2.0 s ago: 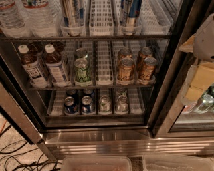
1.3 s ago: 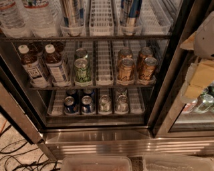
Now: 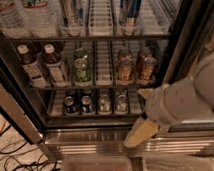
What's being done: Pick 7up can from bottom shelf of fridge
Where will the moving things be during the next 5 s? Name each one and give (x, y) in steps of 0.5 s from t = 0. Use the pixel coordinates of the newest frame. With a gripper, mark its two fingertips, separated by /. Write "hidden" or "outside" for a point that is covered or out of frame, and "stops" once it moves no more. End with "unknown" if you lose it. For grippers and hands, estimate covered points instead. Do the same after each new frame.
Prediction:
robot gripper: (127, 145)/(138, 91) (116, 153)/(130, 102) (105, 152)/(123, 103) (103, 151)/(123, 102) (96, 144)/(122, 99) (90, 137)/(122, 100) (79, 133)/(111, 95) (75, 126)/(107, 91) (83, 126)/(115, 96) (89, 131)/(121, 109) (93, 136)/(122, 115)

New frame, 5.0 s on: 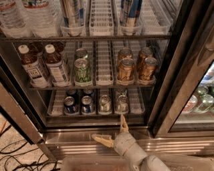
robot gripper: (93, 136)/(122, 115) (92, 132)/(122, 113) (92, 127)/(122, 110) (92, 130)/(123, 113) (95, 128)/(120, 114) (98, 123)/(115, 114) (105, 119)/(108, 117) (104, 119)/(107, 118) (103, 119)/(108, 116) (101, 118)/(111, 113) (99, 118)/(113, 111)

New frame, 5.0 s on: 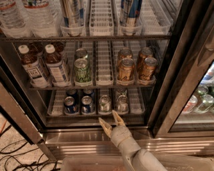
silver-green 7up can: (105, 104) (105, 104) (104, 104) (104, 104) (104, 104) (104, 104) (104, 104) (103, 104) (103, 104) (100, 108) (98, 110)
robot gripper: (99, 118)/(113, 111) (98, 115)/(112, 107) (97, 112)/(112, 105) (97, 109)/(112, 102) (94, 108)/(111, 100) (96, 105)/(111, 100) (97, 105)/(111, 100) (96, 106)/(110, 99) (96, 108)/(109, 98) (93, 113)/(104, 99) (93, 116)/(102, 100)

